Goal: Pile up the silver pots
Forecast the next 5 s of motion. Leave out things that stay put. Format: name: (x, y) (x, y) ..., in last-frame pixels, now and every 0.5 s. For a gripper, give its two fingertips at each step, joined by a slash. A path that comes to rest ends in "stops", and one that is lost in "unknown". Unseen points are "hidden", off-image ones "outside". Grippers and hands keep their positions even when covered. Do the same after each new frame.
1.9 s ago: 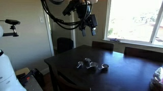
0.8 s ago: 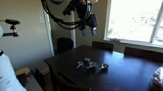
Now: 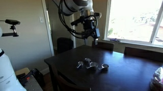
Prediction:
gripper: (96, 44)/(87, 45) (97, 50)/(88, 49) (96, 51)/(88, 51) (92, 58)/(83, 58) (91, 61)/(82, 61) (91, 61)/(82, 61) (87, 63)/(79, 63) (86, 63)/(78, 63) (83, 65)/(76, 64) (83, 66)/(77, 66) (82, 67)/(79, 66)

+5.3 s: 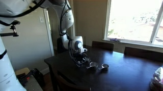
small silver measuring cup: (80, 63) (81, 62) (84, 56) (86, 53) (88, 56) (89, 58) (89, 58) (89, 58) (89, 58) stops
gripper: (81, 66)/(80, 66) (81, 65)/(80, 65) (84, 58)/(84, 58) (88, 55)/(87, 55) (89, 57)/(88, 57) (89, 60)/(88, 60) (90, 58)/(88, 58) (90, 57)/(85, 59) (90, 57)/(84, 59) (91, 58)/(84, 59) (91, 59)/(84, 59)

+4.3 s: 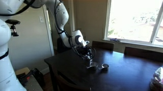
gripper: (91, 58)/(84, 59) (91, 58)/(84, 59) (92, 60)/(85, 61) (93, 61)/(86, 61) (93, 60)/(86, 61) (93, 57)/(86, 58) (90, 57)/(86, 58) (88, 57)/(87, 57) (88, 57)/(88, 57) (90, 55)/(89, 55) (89, 53)/(89, 53)

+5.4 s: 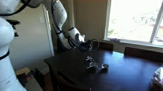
gripper: (89, 51)/(87, 53) (89, 54)/(85, 57) (89, 54)/(84, 58) (90, 55)/(84, 59) (93, 57)/(86, 60) (93, 56)/(86, 59) (95, 57)/(88, 58) (100, 58)/(93, 57) (103, 60)/(97, 57) (104, 62)/(100, 59) (106, 64)/(102, 60)

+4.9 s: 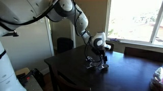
gripper: (105, 63)/(101, 60) (107, 65)/(103, 62) (106, 68)/(103, 65) (105, 66)/(104, 66) (105, 66)/(104, 66) (105, 64)/(104, 64) (103, 63)/(103, 62) (102, 64)/(102, 64) (101, 61)/(101, 61) (102, 61)/(100, 61) (104, 62)/(99, 61)

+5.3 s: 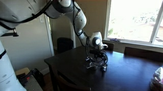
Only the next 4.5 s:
gripper: (105, 63)/(98, 61) (105, 65)/(99, 63) (104, 66)/(100, 65) (103, 66)/(102, 65) (103, 66)/(102, 65) (102, 63)/(102, 63) (102, 63)/(102, 63) (108, 62)/(105, 61) (114, 63)/(106, 62) (113, 65)/(105, 63)

